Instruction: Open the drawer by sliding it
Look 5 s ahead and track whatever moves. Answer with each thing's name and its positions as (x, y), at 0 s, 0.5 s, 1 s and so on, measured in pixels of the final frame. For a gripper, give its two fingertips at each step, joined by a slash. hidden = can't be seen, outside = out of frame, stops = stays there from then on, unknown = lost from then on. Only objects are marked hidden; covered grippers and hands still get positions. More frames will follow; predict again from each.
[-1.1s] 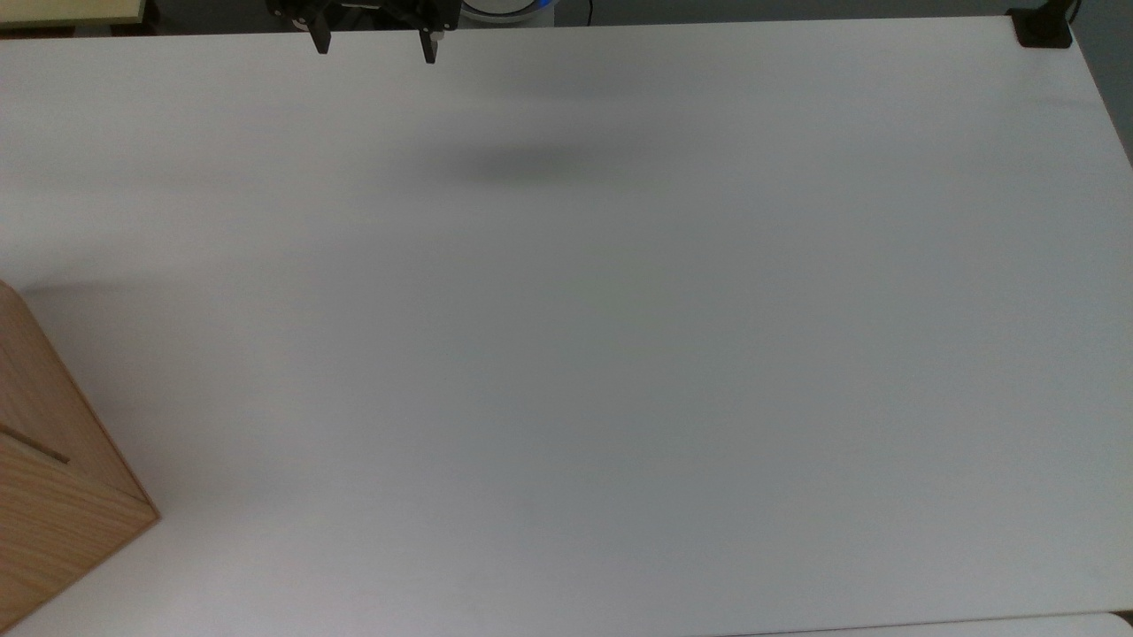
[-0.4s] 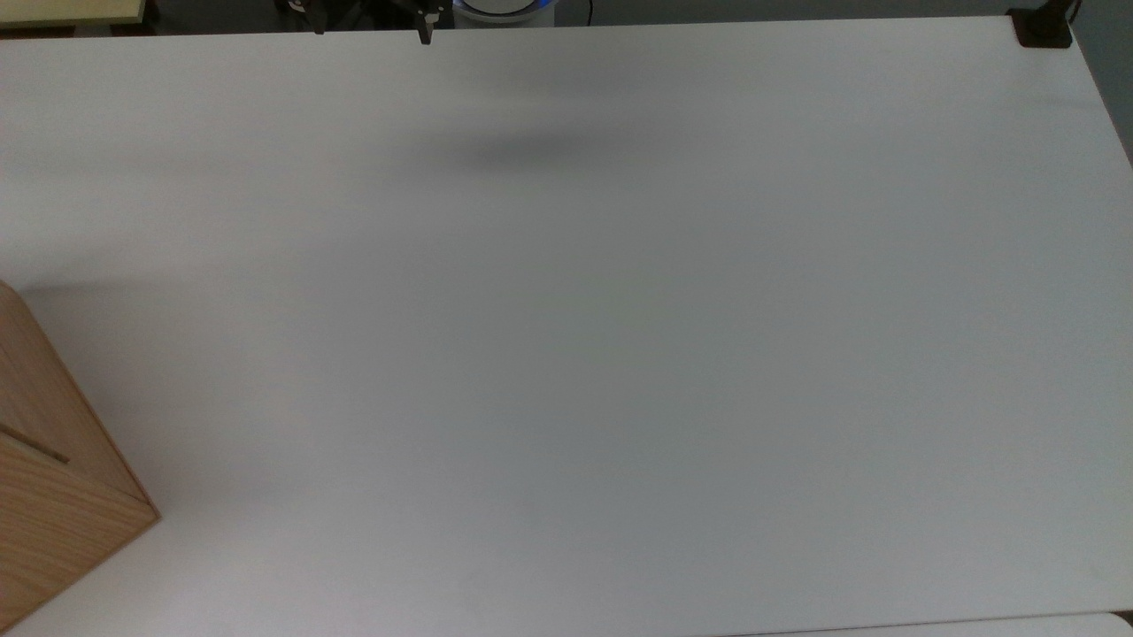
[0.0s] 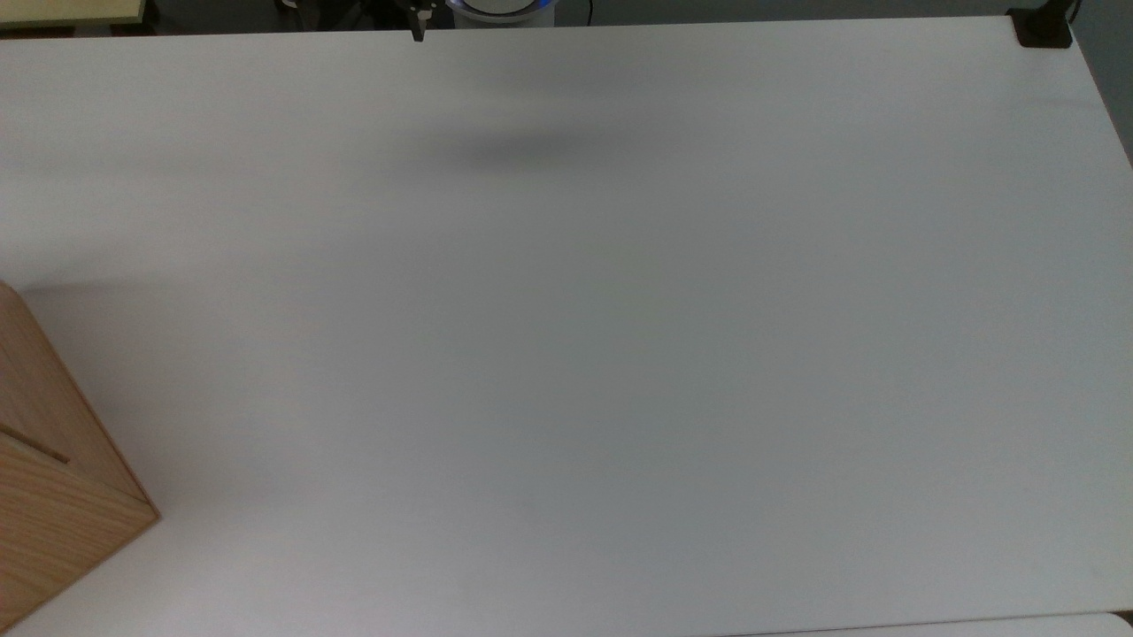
wooden drawer with black handle: (25, 439) (25, 439) (25, 439) (25, 439) (25, 439) (25, 439) (25, 438) (29, 419) (51, 328) (60, 304) (60, 304)
gripper: (319, 27)/(416, 39) (303, 22)/(402, 36) (235, 101)/(338, 100) (56, 186)/(180, 188) outside/(53, 268) outside/(1, 295) outside outside (85, 213)/(109, 213) (196, 130)/(198, 130) (176, 134)/(215, 132)

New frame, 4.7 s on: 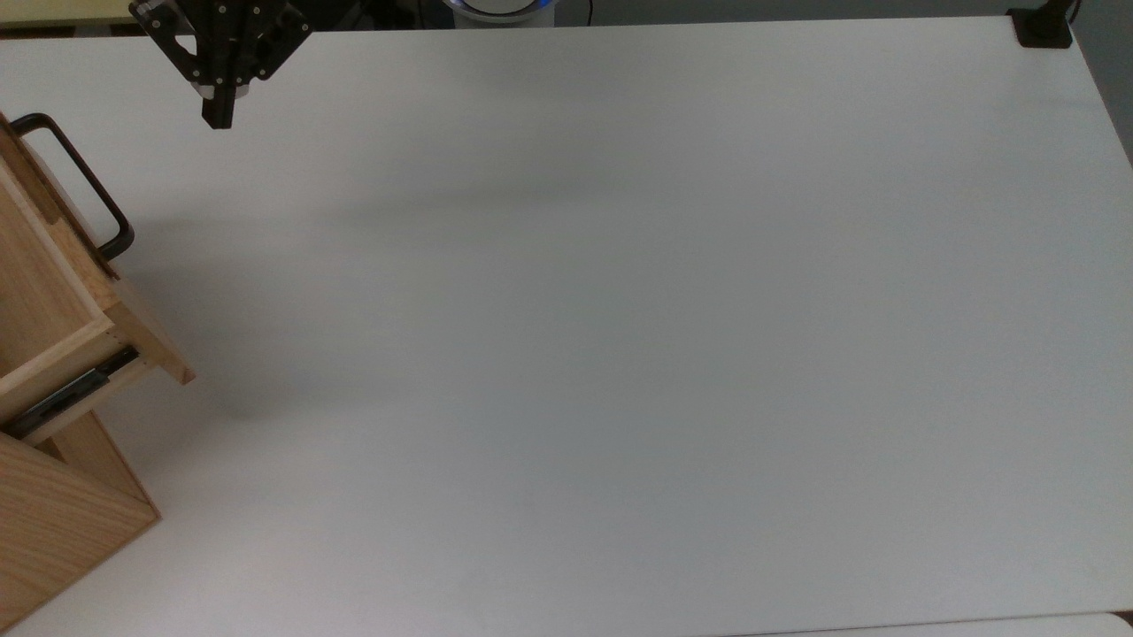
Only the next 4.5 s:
wooden drawer with black handle: (60, 304) (60, 304) (60, 306) (58, 308) (79, 278) (108, 245) (124, 231) stops
gripper: (210, 127)/(216, 127) (132, 136)/(197, 136) (72, 200)/(123, 202) (91, 203)/(107, 204) (122, 186)/(137, 186) (220, 145)/(231, 143) (264, 142)/(342, 129) (377, 81)/(476, 81) (404, 62)/(499, 70) (398, 51)/(493, 60)

